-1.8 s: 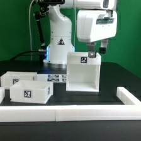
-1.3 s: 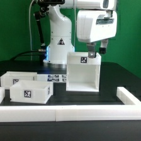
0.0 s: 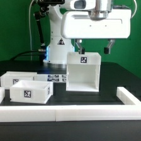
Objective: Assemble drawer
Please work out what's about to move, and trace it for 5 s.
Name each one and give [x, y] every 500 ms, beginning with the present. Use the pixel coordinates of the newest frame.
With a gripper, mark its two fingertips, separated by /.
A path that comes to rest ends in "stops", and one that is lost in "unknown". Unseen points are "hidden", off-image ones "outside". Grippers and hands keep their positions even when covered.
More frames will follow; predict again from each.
large white drawer housing: [84, 71] [84, 71] [84, 71] [84, 71] [84, 71] [83, 71] [85, 74] [88, 78] [90, 83] [91, 85] [95, 83]
gripper: [84, 54]/[105, 53] [83, 49]/[102, 49] [83, 50]/[102, 50] [88, 59]/[107, 59] [93, 60]/[103, 59] [98, 60]/[99, 59] [98, 60]/[99, 60] [104, 64]/[106, 64] [108, 69]/[110, 69] [111, 70]/[112, 70] [117, 69]/[119, 69]

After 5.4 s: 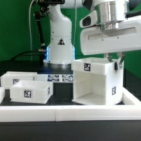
large white drawer housing: [98, 81] [100, 82] [104, 83] [107, 84] [110, 85] stops
gripper: [116, 69]/[117, 69] [114, 67]/[115, 67] [115, 69]/[116, 68] [121, 73]/[122, 73] [121, 75]/[122, 75] [117, 71]/[130, 72] [110, 54]/[130, 51] [105, 53]/[126, 49] [84, 57]/[109, 53] [79, 58]/[105, 55] [48, 59]/[72, 58]

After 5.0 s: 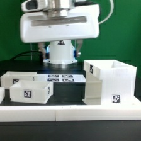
small white drawer with knob: [31, 92] [31, 92] [31, 92] [31, 92] [31, 92] [31, 92] [29, 91] [28, 90] [30, 89] [34, 88] [37, 88]
gripper: [48, 59]/[72, 58] [45, 61]/[69, 59] [36, 70]/[58, 70] [33, 81]/[54, 81] [33, 91]/[54, 92] [35, 94]/[56, 95] [44, 95]/[47, 95] [45, 95]/[46, 95] [47, 91]/[48, 91] [46, 91]/[47, 91] [47, 88]/[48, 88]

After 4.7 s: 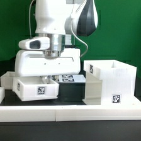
small white drawer with knob: [36, 88] [38, 88] [48, 90] [53, 91] [52, 91] [56, 91] [66, 94] [75, 97] [77, 97] [79, 97] [81, 97]
gripper: [48, 90]/[50, 90] [47, 88]/[48, 88] [51, 88]/[52, 88] [52, 88]/[53, 88] [50, 88]/[50, 88] [53, 90]/[53, 89] [58, 92]/[58, 91] [66, 95]/[66, 94] [70, 96]/[70, 95] [68, 96]/[68, 96] [72, 97]/[72, 96]

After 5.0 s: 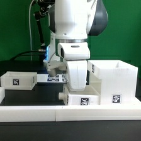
small white drawer with knob: [81, 97] [82, 97] [84, 98] [85, 98] [87, 98] stops
gripper: [72, 97]/[72, 96] [72, 97]/[72, 96] [74, 96]/[74, 96] [77, 97]/[77, 96] [78, 97]/[78, 97] [78, 100]/[76, 94] [79, 97]/[76, 90] [72, 83]/[70, 77] [56, 90]/[54, 83] [49, 94]/[48, 86] [54, 103]/[52, 93]

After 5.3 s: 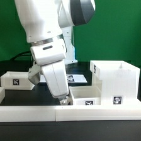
small white drawer with knob: [87, 99] [87, 99] [96, 99] [104, 98] [108, 98] [110, 98] stops
gripper: [65, 105]/[62, 95] [66, 105]/[63, 95] [79, 104]/[74, 94] [83, 104]/[78, 95] [92, 105]/[87, 95] [76, 104]/[72, 94] [44, 90]/[47, 82] [34, 84]/[39, 78] [30, 84]/[42, 77] [19, 75]/[37, 70] [20, 75]/[40, 71]

